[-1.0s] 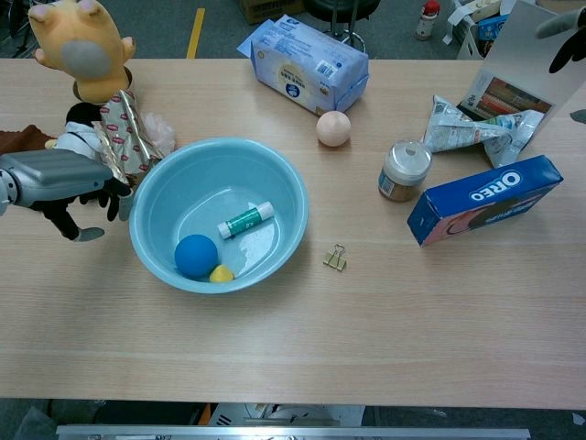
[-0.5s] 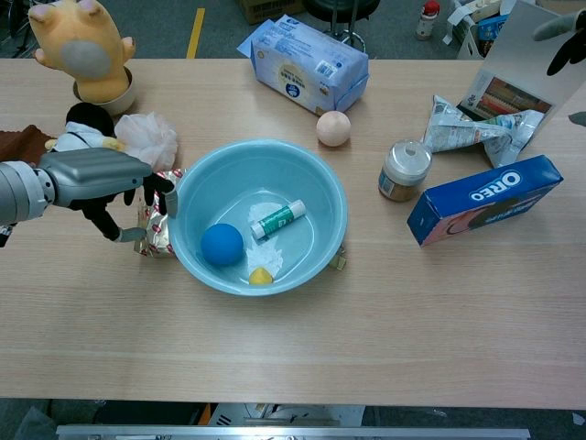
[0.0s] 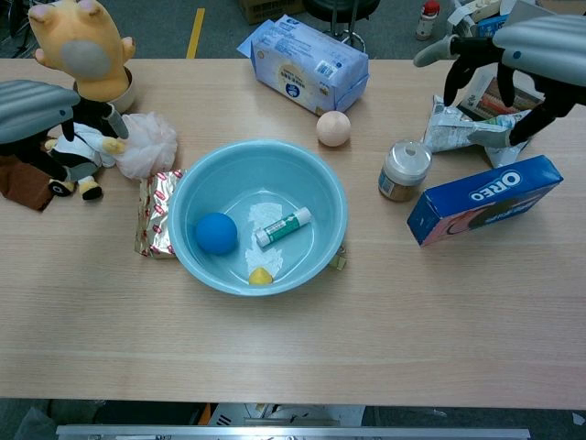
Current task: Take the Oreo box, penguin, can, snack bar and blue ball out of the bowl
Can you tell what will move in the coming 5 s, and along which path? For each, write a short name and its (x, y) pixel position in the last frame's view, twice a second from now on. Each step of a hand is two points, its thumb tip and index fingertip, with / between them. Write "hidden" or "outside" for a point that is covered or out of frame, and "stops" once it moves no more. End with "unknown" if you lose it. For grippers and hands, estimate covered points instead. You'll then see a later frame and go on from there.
blue ball: (216, 233) (216, 232) (217, 238) (219, 241) (219, 241) (220, 244) (221, 245) (237, 209) (283, 152) (342, 135) (331, 145)
left robot hand: (95, 167)/(125, 136) (17, 134)/(46, 93) (0, 138)/(19, 96) (0, 142)/(13, 101) (0, 144)/(11, 103) (0, 145)/(10, 104) (0, 147)/(8, 106) (0, 147)/(8, 106) (0, 148)/(14, 107) (0, 151)/(20, 109) (0, 150)/(19, 109)
right robot hand: (470, 137)/(417, 62) (346, 181)/(296, 138) (277, 226)/(234, 192) (259, 240)/(221, 206) (248, 250)/(208, 215) (243, 254)/(204, 221) (242, 255)/(207, 226) (256, 221)/(225, 190) (301, 165)/(272, 131) (357, 147)/(334, 115) (345, 157)/(323, 126)

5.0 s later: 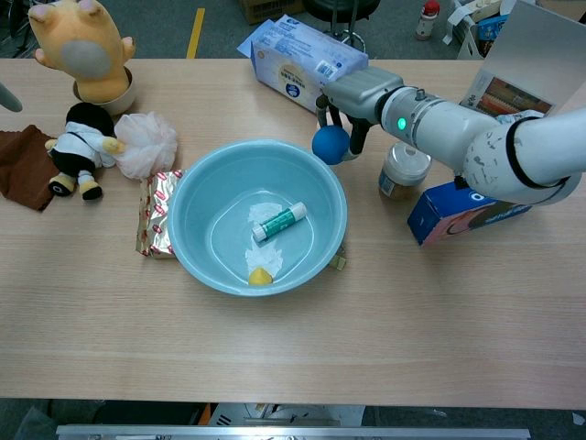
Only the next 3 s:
blue ball: (331, 145) (324, 160) (305, 154) (296, 135) (292, 129) (302, 133) (301, 134)
left robot hand: (0, 150)/(19, 109) (0, 149)/(16, 108) (0, 140)/(11, 98) (0, 136)/(6, 93) outside outside outside
right robot hand: (345, 157)/(323, 126) (337, 160)/(306, 121) (342, 141)/(308, 95) (423, 114)/(383, 59) outside outside outside

